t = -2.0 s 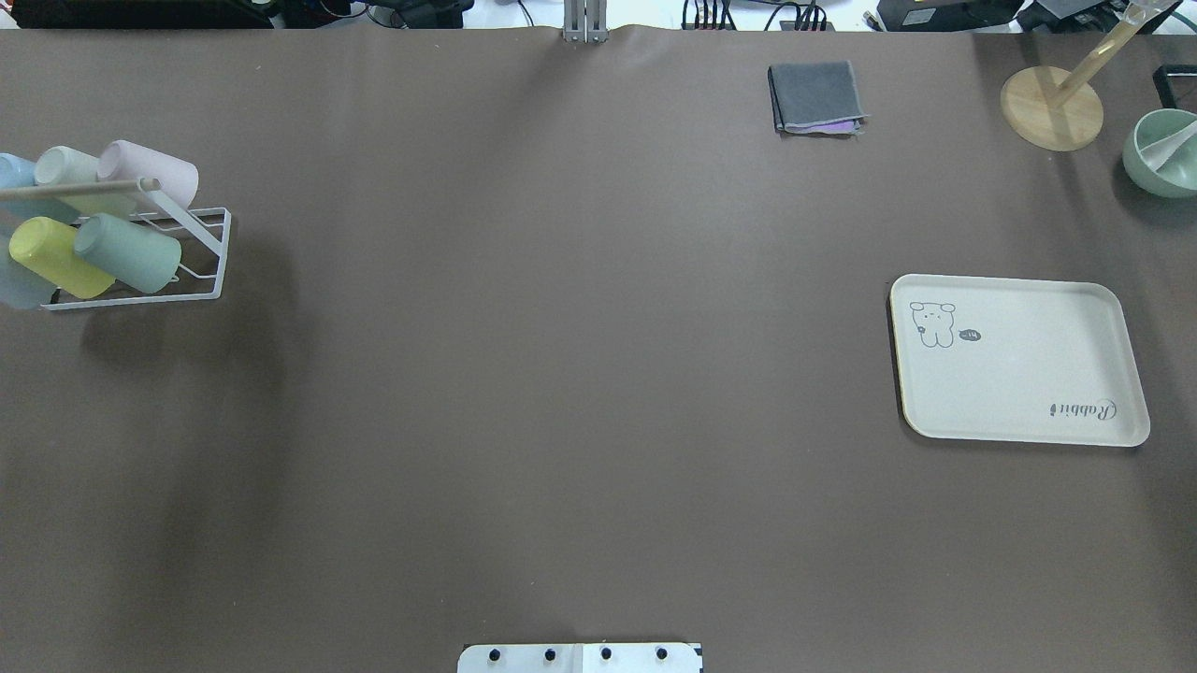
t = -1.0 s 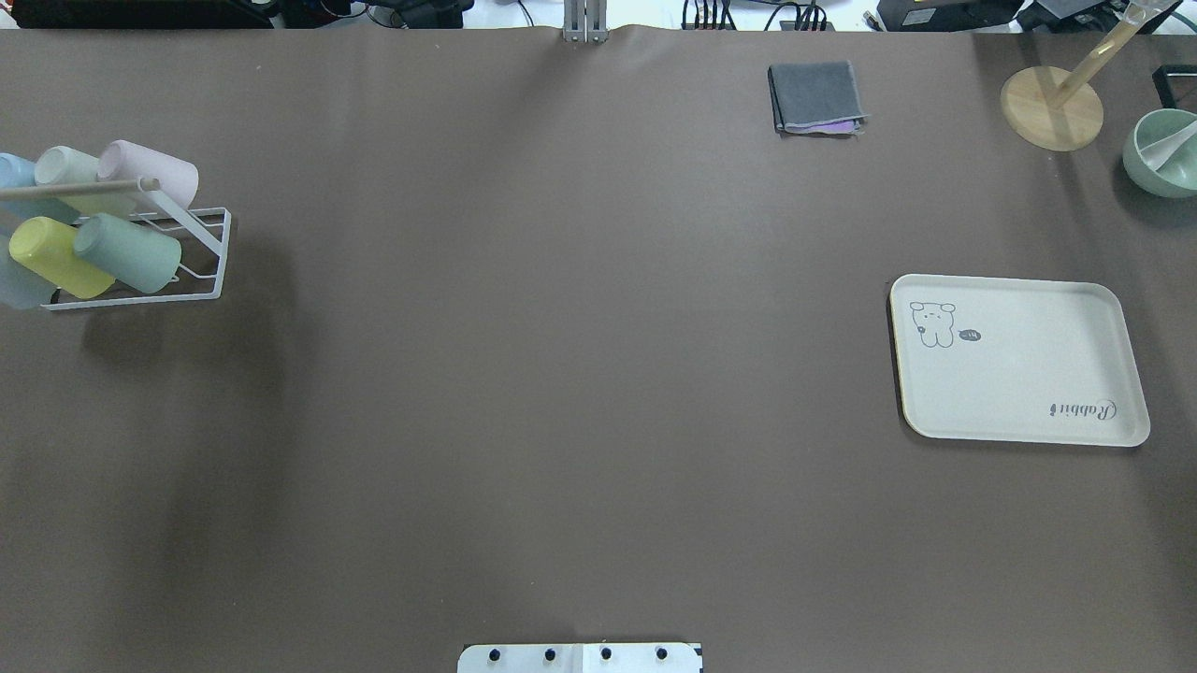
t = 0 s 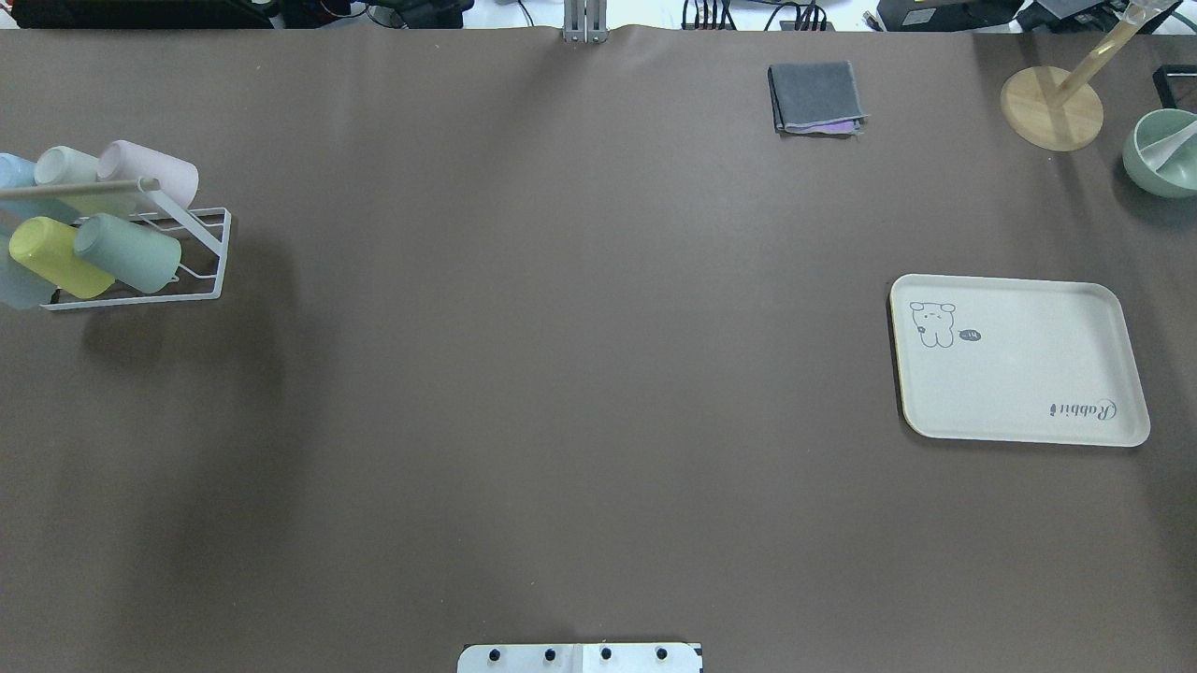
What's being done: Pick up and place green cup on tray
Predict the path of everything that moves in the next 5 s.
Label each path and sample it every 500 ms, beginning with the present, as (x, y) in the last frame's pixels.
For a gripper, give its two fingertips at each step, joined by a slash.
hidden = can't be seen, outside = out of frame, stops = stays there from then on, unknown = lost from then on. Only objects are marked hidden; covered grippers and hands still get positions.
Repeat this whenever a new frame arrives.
white rabbit tray: (1019, 359) (1019, 359) (1019, 359) (1019, 359) (1019, 359) (1019, 359) (1019, 359) (1019, 359) (1017, 358) (990, 351) (825, 330)
robot's left gripper: outside outside outside outside outside/(6, 236) (47, 170)/(91, 249) (112, 201)/(128, 284) (141, 214)/(138, 295) (153, 215)/(133, 289) (158, 229)/(131, 299) (163, 225)/(136, 294)
robot's right gripper: outside outside outside (1109, 309)/(1174, 312) (1065, 335)/(1129, 341) (1096, 369)/(1161, 375) (1111, 384)/(1175, 390) (1113, 388)/(1163, 392) (1123, 389)/(1140, 391) (1110, 380)/(1114, 381) (978, 333)/(981, 333)

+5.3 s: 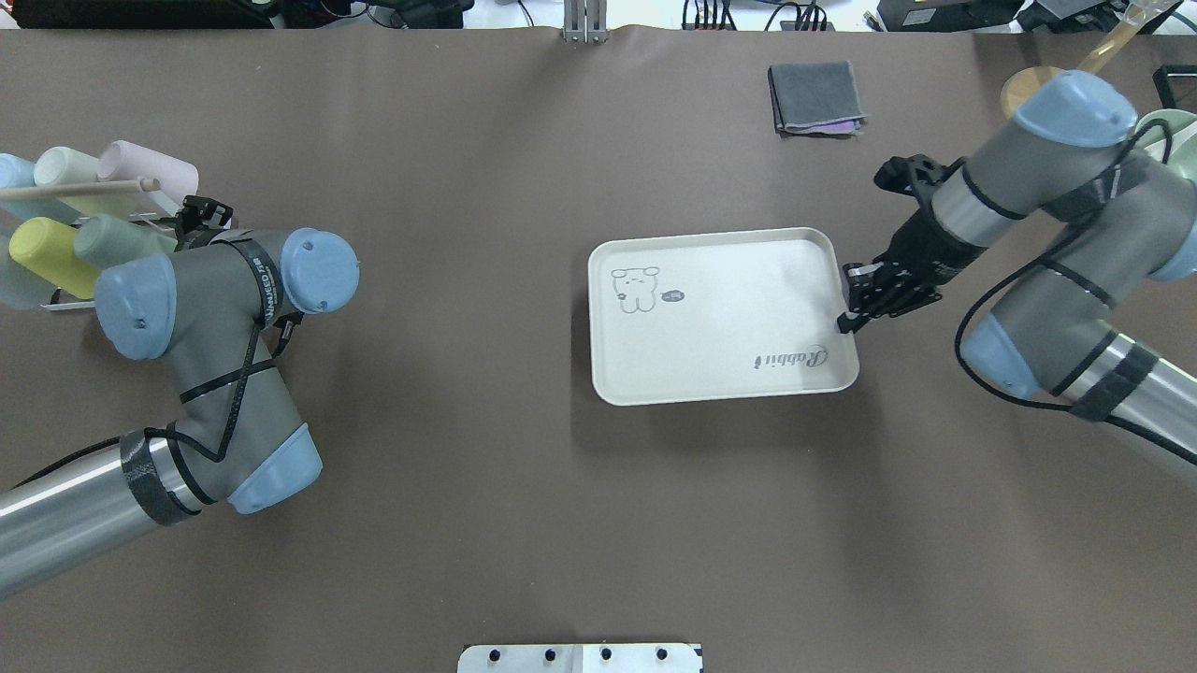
white rabbit tray: (722, 316) (652, 329) (582, 342) (562, 350) (556, 359) stops
green cup: (127, 252) (127, 252) (127, 252) (127, 252) (122, 252) (108, 240) (86, 223) (40, 195) hidden hidden hidden
robot's left gripper: (164, 223)/(138, 290) (157, 225)/(131, 291) (149, 229)/(123, 295) (149, 233)/(123, 298) (145, 238)/(125, 289) (141, 230)/(124, 276) (114, 219)/(96, 267) (56, 189)/(37, 243) (63, 150)/(51, 210) (178, 137)/(173, 197) (263, 111)/(262, 172)
robot's right gripper: (840, 331)/(843, 332) (733, 356)/(737, 356) (700, 358)/(703, 359) (678, 370)/(682, 370) (675, 379)/(687, 381) (760, 326)/(796, 337) (999, 343)/(1037, 349) outside outside outside outside

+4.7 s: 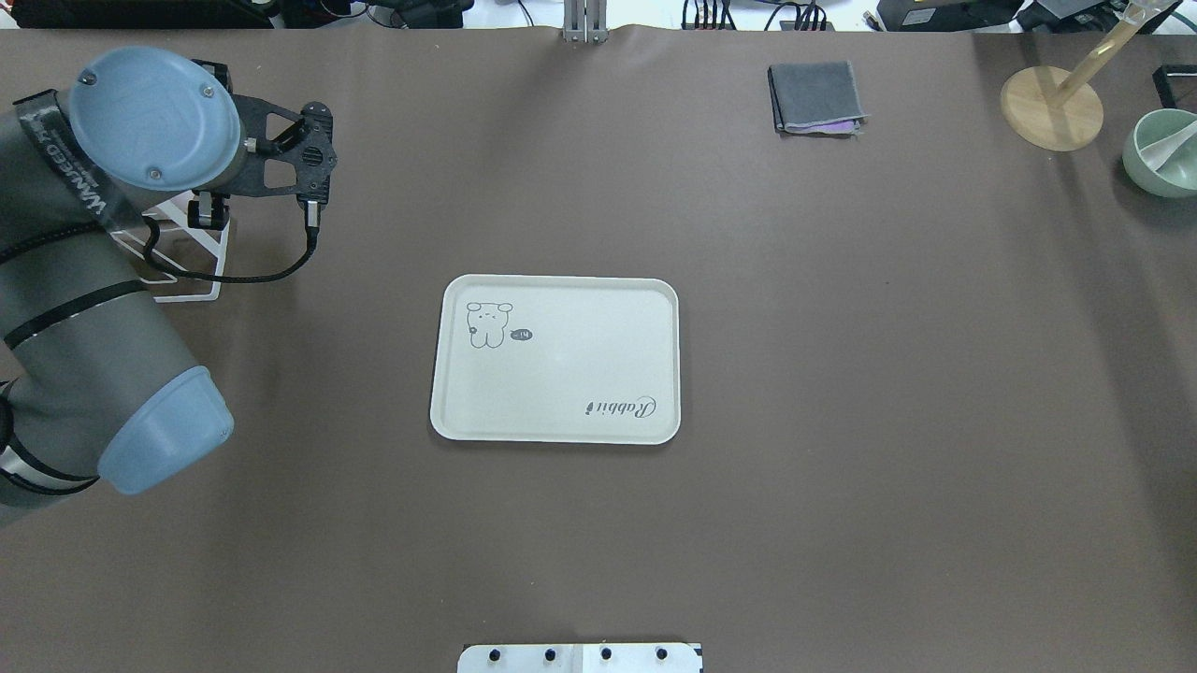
green cup: hidden (314, 166) (390, 177) (504, 212) (585, 239) (594, 268) (585, 301) (593, 326) stops
robot's left gripper: (222, 122)/(219, 182) (315, 120)/(317, 179) (403, 142)/(412, 199) (516, 184)/(530, 239) (606, 208)/(624, 259) (606, 240)/(623, 287) (587, 275)/(602, 319) (600, 301)/(616, 344) stops

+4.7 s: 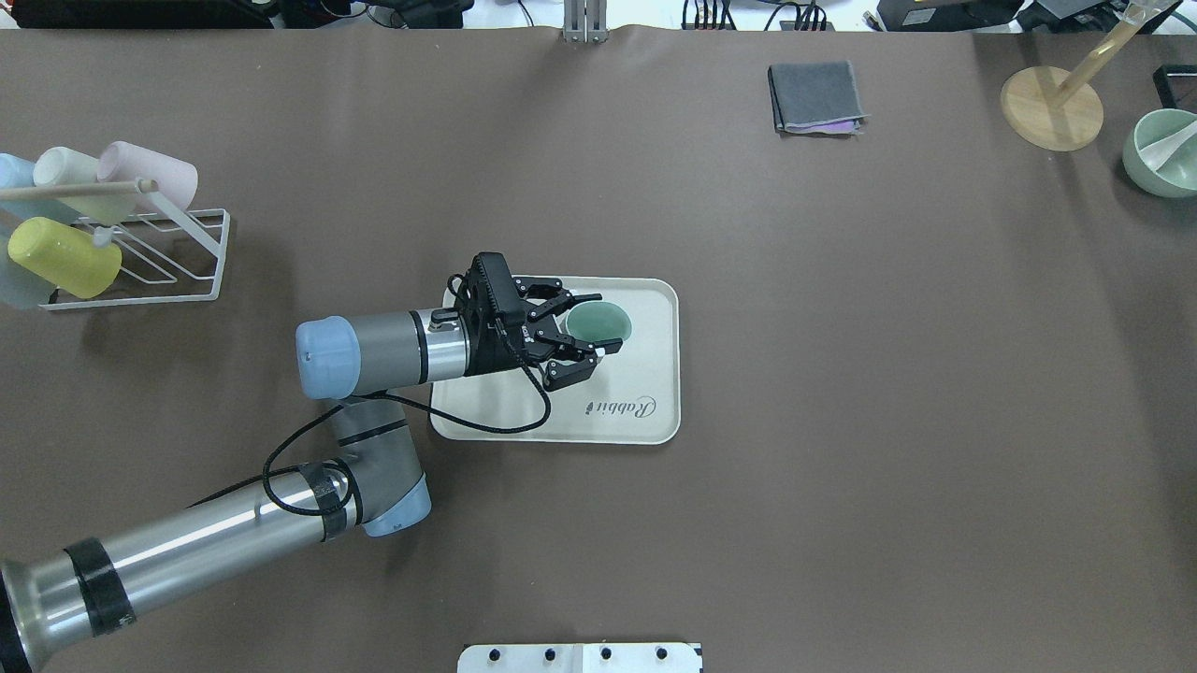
green cup: (597, 331) (579, 329) (552, 327) stops
robot's left gripper: (603, 305)/(621, 345) (590, 301)/(611, 349) (554, 287)/(580, 345) (569, 275)/(597, 335) (562, 229)/(601, 286) (480, 169)/(530, 224) (376, 85)/(425, 151) (299, 34)/(353, 103) (182, 25)/(244, 86) (7, 42)/(72, 93) outside

